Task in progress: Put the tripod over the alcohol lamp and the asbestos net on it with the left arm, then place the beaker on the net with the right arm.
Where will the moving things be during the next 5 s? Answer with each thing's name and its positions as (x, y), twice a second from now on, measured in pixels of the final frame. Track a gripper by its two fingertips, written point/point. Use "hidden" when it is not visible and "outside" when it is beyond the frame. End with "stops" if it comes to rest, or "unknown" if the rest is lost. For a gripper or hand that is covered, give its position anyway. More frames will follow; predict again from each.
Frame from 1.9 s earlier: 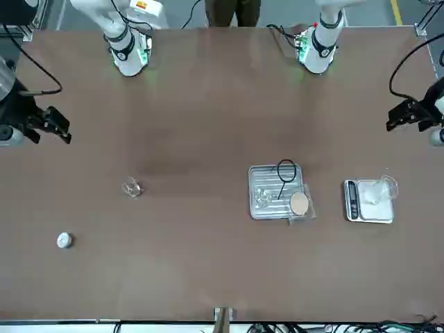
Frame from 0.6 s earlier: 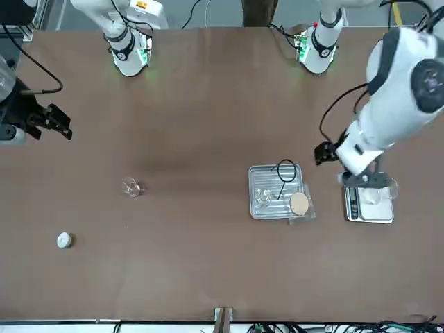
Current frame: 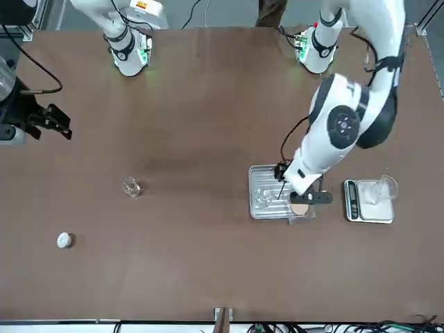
right gripper: (275, 174)/(279, 181) (263, 185)/(267, 192) (261, 187)/(269, 192) (259, 190)/(272, 193) (258, 192)/(271, 195) (257, 194)/(270, 197) (259, 194)/(268, 197) stops

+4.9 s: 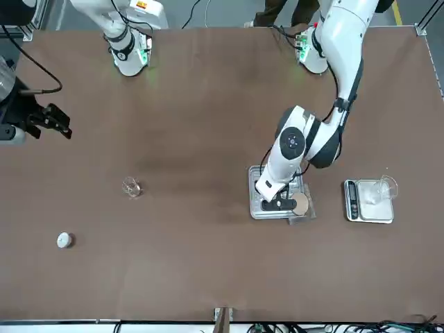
glass alcohol lamp: (266, 197) (253, 187) (238, 176) (222, 168) (214, 169) stops
right gripper: (262, 194)/(270, 196) (250, 183)/(257, 185) (234, 172)/(242, 174) (218, 164)/(226, 166) (210, 165)/(218, 167) (210, 166)/(217, 168) (207, 166)/(220, 169) (209, 164)/(224, 166) (245, 167)/(259, 170) (278, 164)/(292, 166) (284, 157)/(296, 161)

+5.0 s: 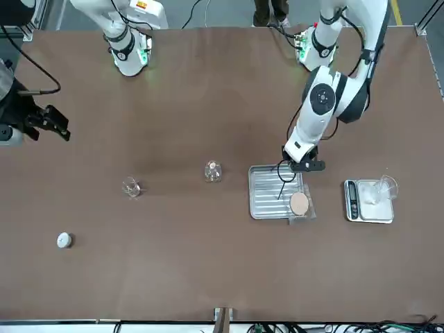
black wire tripod: (286, 176) (286, 176) (286, 176) (285, 175) (283, 172) (282, 171) (282, 172) (281, 172) (280, 172) (260, 174) (241, 173)
left gripper: (70, 134)/(68, 142) (69, 134)/(66, 141) (67, 133)/(65, 140) (67, 129)/(65, 137) (67, 128)/(65, 135) (63, 130)/(61, 137) (58, 132)/(55, 139) (57, 132)/(54, 139) (59, 132)/(56, 139) stops
right gripper: (284, 157)/(296, 161) (286, 155)/(296, 161) (286, 156)/(294, 163) (284, 159)/(291, 166) (284, 160)/(290, 165) (285, 161)/(289, 164) (284, 162)/(288, 165) (284, 163)/(288, 166) (284, 163)/(288, 166) (264, 165)/(268, 168) (245, 164)/(249, 167)

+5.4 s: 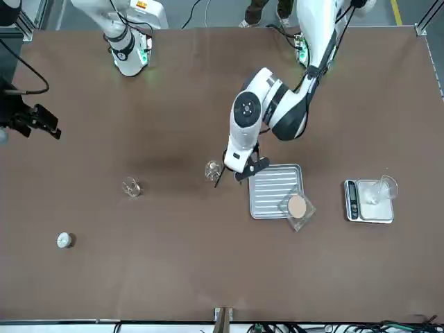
black wire tripod: (229, 166) (219, 158) (215, 162) (213, 165) (212, 166) (213, 167) stops
left gripper: (61, 132)/(58, 139) (61, 132)/(58, 139) (61, 132)/(58, 139) (60, 132)/(58, 139) (62, 131)/(59, 139) (63, 127)/(61, 134) (60, 131)/(36, 149) (63, 147)/(42, 175) (71, 165)/(58, 199) (83, 177)/(75, 212) (94, 181)/(89, 213)
right gripper: (232, 157)/(237, 160) (221, 148)/(225, 151) (218, 152)/(222, 156) (216, 156)/(220, 160) (215, 157)/(219, 160) (217, 158)/(221, 162) (218, 159)/(222, 163) (218, 160)/(222, 163) (218, 160)/(224, 165) (216, 159)/(225, 166) (225, 163)/(234, 170)

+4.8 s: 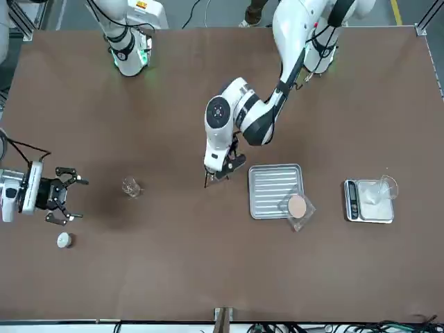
left gripper: (89, 182)/(83, 216) (101, 178)/(98, 208) (109, 175)/(106, 203) (114, 175)/(109, 201) (117, 176)/(110, 201) (118, 177)/(110, 202) (123, 173)/(115, 199) (128, 170)/(121, 196) (131, 169)/(126, 196) stops
right gripper: (215, 157)/(225, 165) (241, 171)/(248, 178) (302, 196)/(304, 203) (315, 204)/(316, 210) (320, 209)/(321, 214) (314, 207)/(315, 213) (312, 207)/(313, 213) (310, 207)/(311, 213) (308, 207)/(308, 212) stops

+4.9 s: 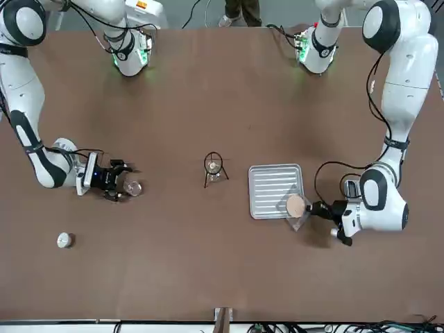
asbestos net with beige disc: (296, 207) (293, 205) (293, 205) (297, 206) (296, 208) (277, 208) (247, 195) (229, 177) (220, 167) (216, 164) (215, 163)
clear glass beaker: (132, 187) (132, 187) (132, 187) (133, 187) (134, 188) (134, 193) (132, 197) (132, 199) (133, 200) (138, 199) (146, 199)
left gripper: (133, 170)/(129, 196) (133, 172)/(128, 198) (133, 176)/(131, 197) (134, 177)/(132, 196) (134, 179)/(133, 197) (133, 182)/(133, 202) (132, 186)/(131, 206) (132, 189)/(131, 208) (133, 189)/(132, 209) (138, 189)/(137, 209) (146, 189)/(145, 208)
right gripper: (306, 207)/(307, 210) (307, 207)/(308, 210) (308, 207)/(309, 210) (312, 207)/(312, 209) (312, 207)/(312, 210) (296, 206)/(296, 209) (266, 196)/(266, 199) (246, 180)/(246, 183) (237, 171)/(237, 173) (232, 167)/(232, 170) (230, 166)/(230, 169)

